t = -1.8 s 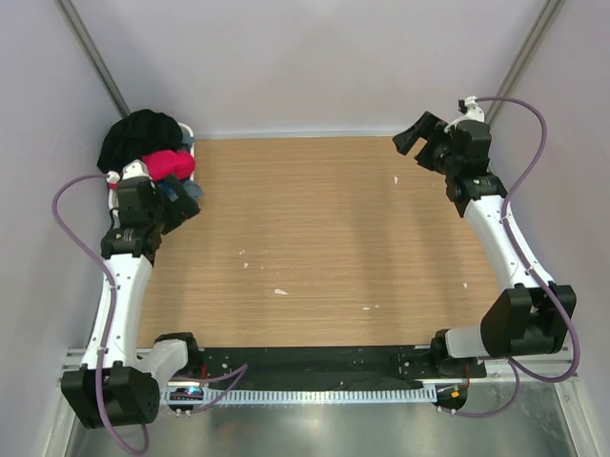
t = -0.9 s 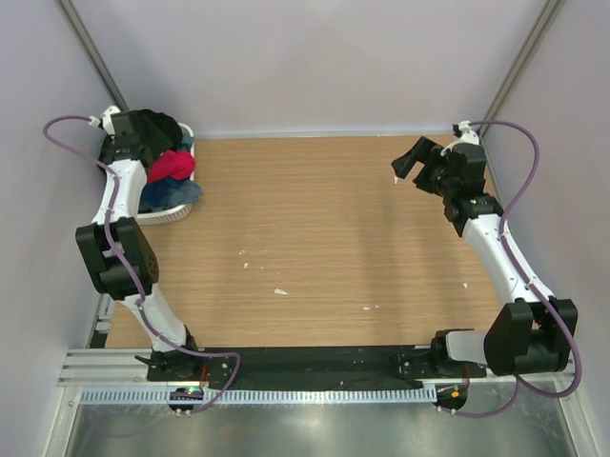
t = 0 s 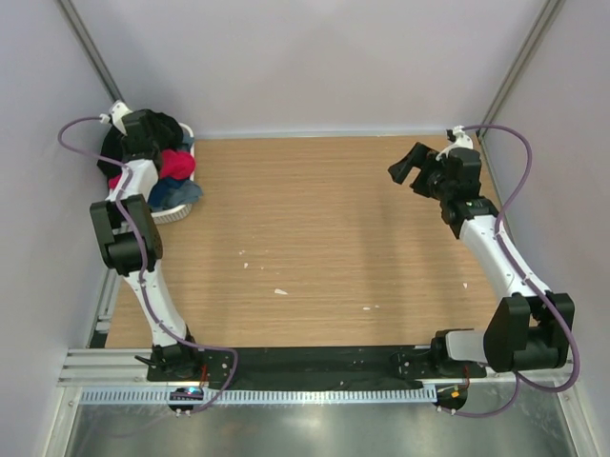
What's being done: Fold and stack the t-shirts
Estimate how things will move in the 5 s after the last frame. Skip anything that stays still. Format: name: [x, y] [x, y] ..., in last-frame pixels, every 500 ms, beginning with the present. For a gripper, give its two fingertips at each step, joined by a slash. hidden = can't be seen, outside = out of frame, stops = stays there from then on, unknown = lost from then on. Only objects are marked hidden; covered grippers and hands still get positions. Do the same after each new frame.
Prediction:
black t-shirt with blue star print: [140, 142] [140, 142] [162, 126] [239, 166] [304, 221] [315, 236] [315, 236] [316, 236] [317, 236] [314, 236] [303, 237]
robot's left gripper: [152, 144]/[165, 130] [159, 138]/[159, 138] [169, 89]/[169, 89] [241, 38]/[241, 37] [281, 218]/[309, 212] [229, 231]/[260, 220] [213, 264]/[242, 248] [227, 244]/[253, 228] [247, 225]/[265, 210] [260, 217]/[261, 216] [221, 192]/[221, 192]
robot's right gripper: [391, 169]/[418, 179] [390, 173]/[417, 184] [395, 174]/[421, 185] [435, 175]/[464, 196] [444, 190]/[477, 209] [324, 221]/[357, 213] [292, 221]/[318, 210] [321, 202]/[322, 202] [354, 201]/[355, 201] [369, 208]/[370, 208] [347, 205]/[348, 205]

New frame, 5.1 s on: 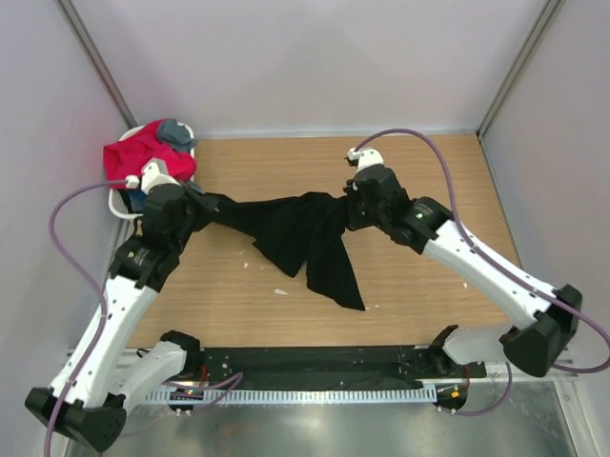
black t-shirt with blue star print: [301, 237] [301, 276] [302, 282] [306, 280] [308, 280] [309, 279] [309, 279] [309, 279] [311, 276] stops
robot's left gripper: [214, 198]/[215, 198] [195, 241]/[195, 241] [215, 239]/[220, 235] [211, 259]/[238, 240] [223, 279]/[247, 258] [227, 280]/[249, 260] [219, 285]/[237, 265] [216, 284]/[234, 264] [218, 288]/[235, 270] [222, 295]/[235, 282] [229, 280]/[233, 276]
robot's right gripper: [348, 210]/[349, 210] [373, 245]/[374, 245] [360, 248]/[361, 247] [374, 234]/[382, 234] [381, 232]/[415, 238] [323, 253]/[356, 251] [298, 310]/[324, 298] [309, 303]/[315, 300] [311, 291]/[312, 291] [308, 290]/[308, 290] [312, 313]/[322, 308]

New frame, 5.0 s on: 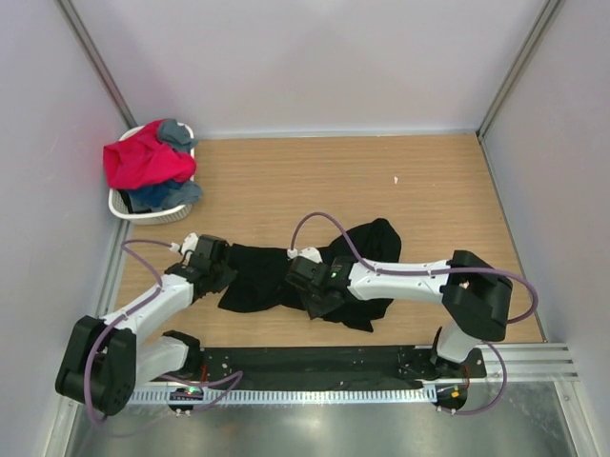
black t-shirt with blue star print: [314, 275] [312, 276] [312, 275] [328, 264] [292, 229] [336, 221] [301, 255] stops
robot's left gripper: [228, 280]/[232, 276] [211, 289]/[226, 275] [216, 307]/[226, 297] [210, 258]/[210, 258] [174, 182]/[174, 182] [186, 197]/[186, 197] [218, 255]/[218, 254] [202, 285]/[224, 265] [213, 321]/[224, 306] [216, 319]/[221, 312] [217, 317]/[223, 310]
robot's right gripper: [312, 314]/[322, 308] [321, 313]/[321, 313] [325, 259]/[325, 259] [383, 194]/[383, 194] [415, 115]/[415, 115] [444, 106]/[444, 106] [419, 200]/[419, 200] [401, 195]/[401, 195] [396, 199]/[396, 199] stops

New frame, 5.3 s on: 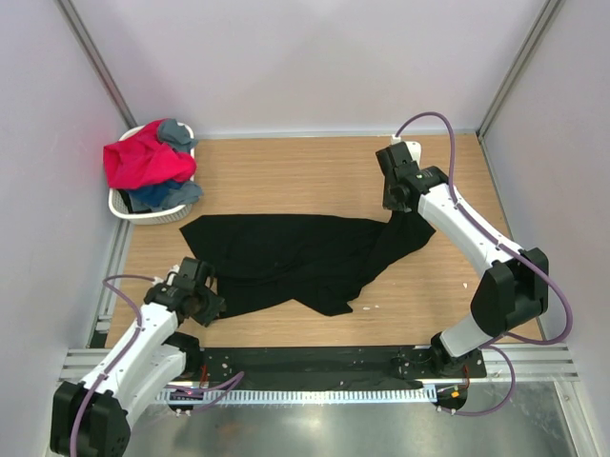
black t-shirt with blue star print: [303, 256] [303, 256] [303, 256] [314, 248] [333, 206] [414, 201] [461, 226] [363, 229] [291, 234] [308, 247] [314, 244]
robot's left gripper: [218, 317]/[223, 310] [217, 317]/[224, 310] [219, 314]/[219, 314] [213, 264]/[214, 264] [189, 153]/[189, 153] [143, 93]/[143, 92] [213, 225]/[219, 220] [186, 245]/[207, 226] [179, 241]/[202, 221] [197, 260]/[214, 239] [205, 272]/[217, 252]
robot's right gripper: [397, 204]/[397, 204] [396, 204]/[396, 204] [395, 204]/[395, 204] [392, 177]/[392, 177] [445, 80]/[445, 80] [533, 40]/[533, 40] [445, 118]/[445, 118] [219, 185]/[219, 185] [389, 216]/[389, 216] [436, 209]/[436, 209] [425, 210]/[425, 210]

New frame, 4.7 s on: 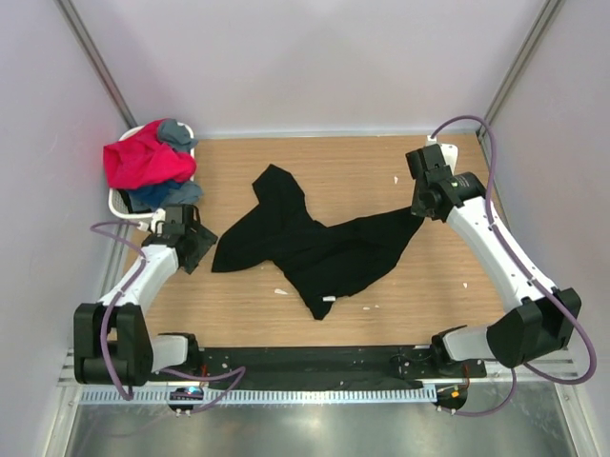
black t-shirt with blue star print: [314, 244] [314, 244] [314, 244] [316, 238] [337, 187] [351, 176] [312, 267] [310, 277] [310, 259] [320, 171] [339, 146]
robot's left gripper: [198, 262]/[212, 242] [204, 283]/[216, 263] [211, 272]/[218, 261] [211, 250]/[211, 249] [157, 118]/[157, 118] [86, 150]/[86, 150] [37, 189]/[37, 189] [158, 152]/[158, 152] [202, 167]/[202, 167] [189, 106]/[189, 106] [143, 120]/[143, 119]
robot's right gripper: [428, 209]/[428, 209] [423, 210]/[423, 210] [420, 209]/[420, 209] [424, 188]/[424, 188] [481, 59]/[481, 59] [603, 89]/[603, 89] outside [466, 108]/[466, 108] [403, 137]/[403, 137] [436, 55]/[436, 55] [515, 44]/[515, 44]

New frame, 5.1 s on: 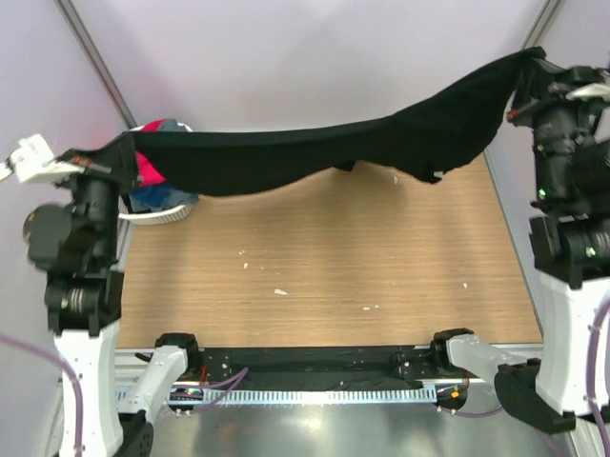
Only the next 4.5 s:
black t-shirt with blue star print: [343, 145] [329, 226] [328, 259] [323, 270] [323, 256] [325, 240] [325, 238] [324, 243] stops
robot's left gripper: [127, 131]/[127, 131] [14, 175]/[14, 175] [136, 129]/[136, 129] [198, 170]/[199, 170] [207, 142]/[207, 142] [210, 149]/[210, 148] [209, 168]/[209, 168] [200, 178]/[200, 177] [200, 186]/[200, 186] [201, 194]/[201, 194]
robot's right gripper: [533, 53]/[534, 53] outside [540, 69]/[540, 69] [432, 156]/[432, 156] [418, 107]/[418, 107] [415, 125]/[415, 125] [422, 140]/[422, 140] [419, 176]/[419, 176] [418, 191]/[418, 191] [417, 219]/[417, 219]

